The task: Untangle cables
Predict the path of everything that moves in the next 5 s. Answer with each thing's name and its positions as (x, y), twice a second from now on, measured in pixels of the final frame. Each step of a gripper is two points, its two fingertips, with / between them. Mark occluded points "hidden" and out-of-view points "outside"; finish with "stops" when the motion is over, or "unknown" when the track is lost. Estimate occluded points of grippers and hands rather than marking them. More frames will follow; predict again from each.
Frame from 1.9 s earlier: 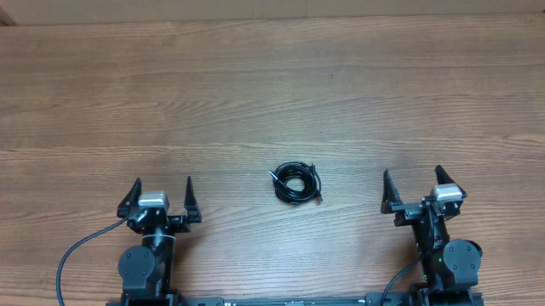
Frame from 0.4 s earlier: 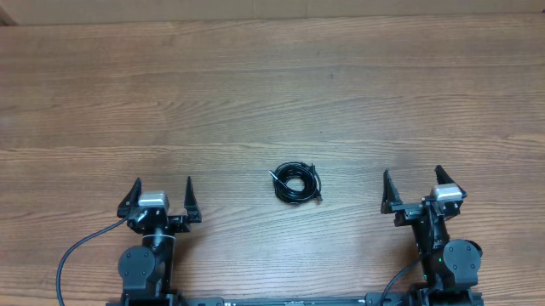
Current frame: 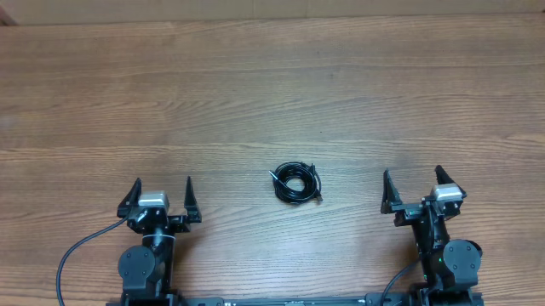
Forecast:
robot's left gripper: (142, 180)/(188, 178) (142, 180)/(188, 178) (142, 180)/(188, 178) (176, 168)/(208, 180) (163, 167)/(211, 195) (159, 155)/(212, 186) (161, 154)/(211, 170) (179, 173)/(221, 174) (211, 178)/(258, 181) (240, 172)/(286, 171) (253, 179)/(296, 172)
robot's right gripper: (388, 172)/(435, 167) (388, 172)/(435, 167) (388, 172)/(435, 167) (388, 172)/(435, 167) (388, 172)/(435, 167) (388, 172)/(435, 167) (388, 172)/(435, 167) (388, 172)/(435, 167) (388, 172)/(435, 167) (362, 188)/(395, 169) (388, 193)/(432, 175)

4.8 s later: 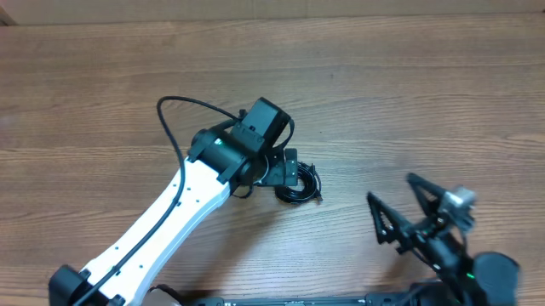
black cable with silver plugs: (295, 182) (295, 182) (295, 182) (295, 182) (295, 182) (295, 182) (297, 182) (301, 183) (306, 183) (316, 165) (326, 152)
long coiled black cable: (296, 183) (296, 183) (296, 183) (296, 183) (296, 183) (296, 183) (298, 183) (302, 184) (307, 184) (315, 168) (322, 157)
robot's left gripper: (244, 173)/(289, 170) (261, 190)/(301, 179) (278, 197)/(305, 186) (279, 198)/(304, 184) (279, 199)/(302, 185) (277, 197)/(299, 183) (277, 199)/(298, 185) (285, 194)/(291, 190) (300, 181)/(300, 181) (319, 157)/(319, 157) (325, 146)/(325, 146)
robot's right gripper: (370, 194)/(406, 175) (385, 176)/(428, 166) (364, 182)/(397, 171) (363, 184)/(396, 173) (363, 185)/(396, 174) (363, 185)/(396, 174) (363, 185)/(396, 174) (364, 185)/(396, 174) (365, 183)/(399, 173) (368, 170)/(404, 168) (355, 164)/(386, 171)

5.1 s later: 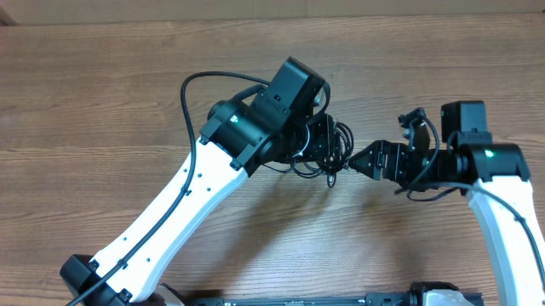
black cable with silver plugs: (328, 150) (328, 151) (315, 154) (310, 156) (330, 154) (329, 154) (342, 147) (358, 136) (360, 126) (356, 106) (322, 70)
long coiled black cable: (324, 156) (317, 160) (309, 163) (307, 167) (319, 174) (315, 170) stops
robot's left gripper: (329, 145)/(329, 145) (349, 146)/(349, 146) (325, 144)/(326, 144) (310, 139)/(310, 139) (352, 137)/(352, 137) (318, 127)/(318, 127) (347, 103)/(347, 103) (363, 102)/(364, 102) (376, 91)/(376, 91) (349, 73)/(349, 74) (251, 15)/(251, 15)
robot's right gripper: (351, 163)/(381, 172) (353, 162)/(384, 173) (345, 153)/(371, 165) (337, 150)/(354, 158) (341, 149)/(369, 160) (378, 150)/(416, 169) (369, 145)/(404, 165) (353, 138)/(385, 154) (341, 146)/(373, 159) (355, 150)/(390, 166) (372, 133)/(409, 152)

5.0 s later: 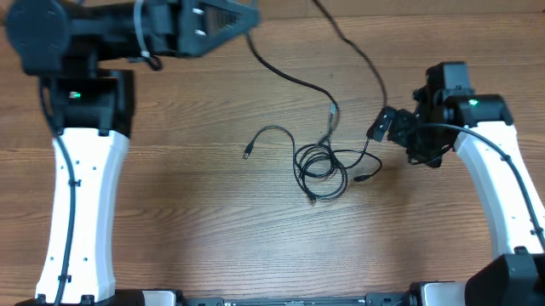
black cable with silver plugs: (322, 70) (284, 96) (293, 98) (304, 99) (314, 98) (322, 86) (322, 84) (321, 82) (316, 83) (312, 84) (302, 82)
robot's left gripper: (251, 15)/(251, 15) (260, 35)/(260, 35) (265, 25)/(265, 25) (280, 28)/(280, 28) (286, 34)/(286, 34) (271, 44)/(271, 44) (272, 51)/(272, 51) (271, 63)/(271, 63) (239, 91)/(239, 91) (211, 98)/(228, 86) (211, 106)/(250, 91)
robot's right gripper: (372, 133)/(409, 152) (354, 118)/(386, 127) (326, 134)/(353, 130) (303, 136)/(326, 128) (325, 120)/(325, 120) (356, 59)/(356, 59) (368, 36)/(368, 36) (366, 34)/(366, 34) (394, 48)/(394, 48) (359, 55)/(359, 55) (338, 48)/(338, 48)

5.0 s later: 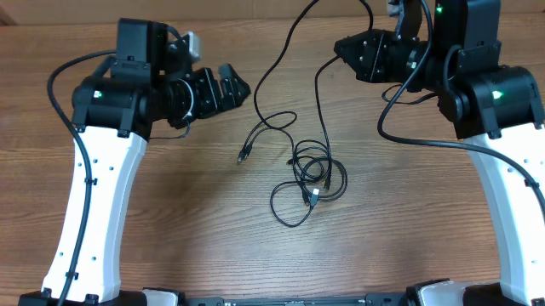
black cable with silver plugs: (302, 82) (299, 82) (298, 82) (294, 78) (260, 72) (182, 65) (197, 47) (162, 47) (118, 71) (111, 76) (111, 76)
robot's left gripper: (211, 106)/(250, 91) (238, 93)/(275, 112) (244, 65)/(275, 84) (273, 67)/(273, 68) (212, 14)/(212, 14) outside outside (109, 32)/(114, 31) (1, 102)/(44, 83) (58, 112)/(90, 87) (44, 110)/(79, 88)
robot's right gripper: (338, 48)/(338, 48) (334, 51)/(334, 51) (331, 52)/(331, 52) (333, 53)/(336, 53) (331, 63)/(368, 71) (331, 68)/(368, 77) (331, 70)/(368, 79) (332, 72)/(368, 79) (337, 75)/(374, 81) (337, 80)/(377, 88) (337, 87)/(379, 96)

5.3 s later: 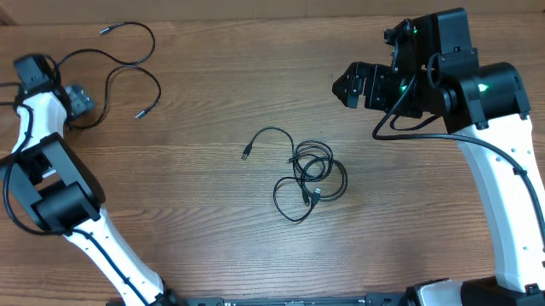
black cable with silver plugs: (111, 76) (94, 69) (77, 62) (65, 65) (58, 72) stops
robot's left gripper: (46, 127)/(79, 106) (56, 121)/(61, 118) (17, 92)/(17, 92) outside/(7, 50) (13, 102)/(48, 77) (31, 77)/(70, 44) (91, 117)/(145, 100) (139, 153)/(187, 138) (206, 157)/(244, 148) (248, 184)/(286, 179) (259, 193)/(293, 191)
robot's right gripper: (337, 90)/(380, 98) (337, 91)/(380, 99) (338, 91)/(379, 99) (338, 92)/(379, 101) (338, 98)/(381, 106) (340, 109)/(384, 119) (342, 117)/(385, 127) (341, 112)/(385, 122) (342, 107)/(385, 116) (347, 99)/(393, 108) (364, 95)/(409, 107)

